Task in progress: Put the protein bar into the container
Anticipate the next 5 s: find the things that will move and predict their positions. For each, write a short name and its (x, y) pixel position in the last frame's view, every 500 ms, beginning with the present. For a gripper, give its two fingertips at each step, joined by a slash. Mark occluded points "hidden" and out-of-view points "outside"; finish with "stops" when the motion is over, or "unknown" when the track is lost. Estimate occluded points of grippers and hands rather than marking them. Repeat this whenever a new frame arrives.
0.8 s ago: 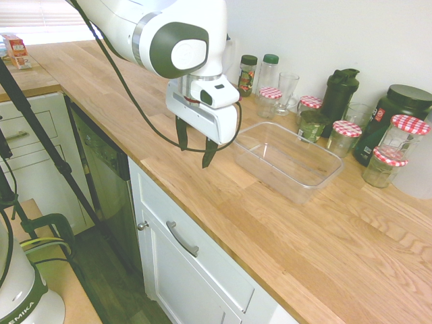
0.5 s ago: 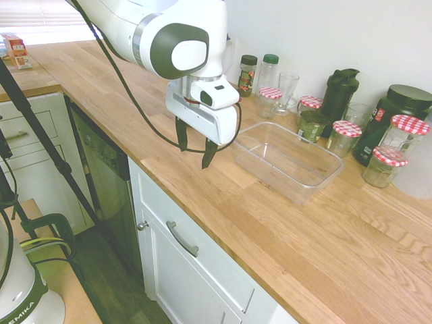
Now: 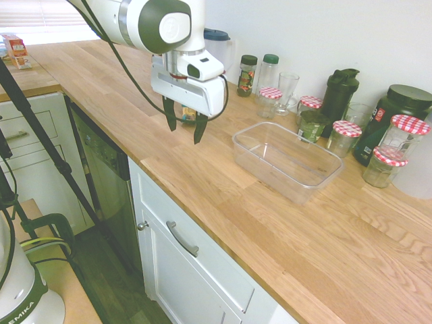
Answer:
teal and yellow protein bar: (189, 114) (189, 114) (189, 114) (189, 114) (189, 114) (190, 114) (190, 114) (191, 114) (193, 114) (195, 97) (227, 83)
gripper: (197, 138)/(174, 127) (191, 104)/(167, 100) (192, 95)/(169, 93) (199, 102)/(176, 101) (203, 109)/(181, 108) (207, 112)/(185, 111) (207, 112)/(185, 111) (202, 114)/(185, 112) (198, 114)/(190, 113) (200, 96)/(192, 95) (231, 75)/(222, 73)

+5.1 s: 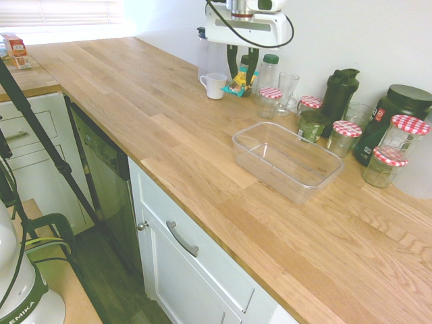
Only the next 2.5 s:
teal and yellow protein bar: (240, 82) (272, 110) (279, 131) (277, 143) (278, 149) (274, 159)
gripper: (242, 79)/(233, 77) (278, 109)/(268, 105) (287, 131)/(277, 127) (285, 143)/(275, 139) (284, 151)/(275, 147) (287, 151)/(272, 144)

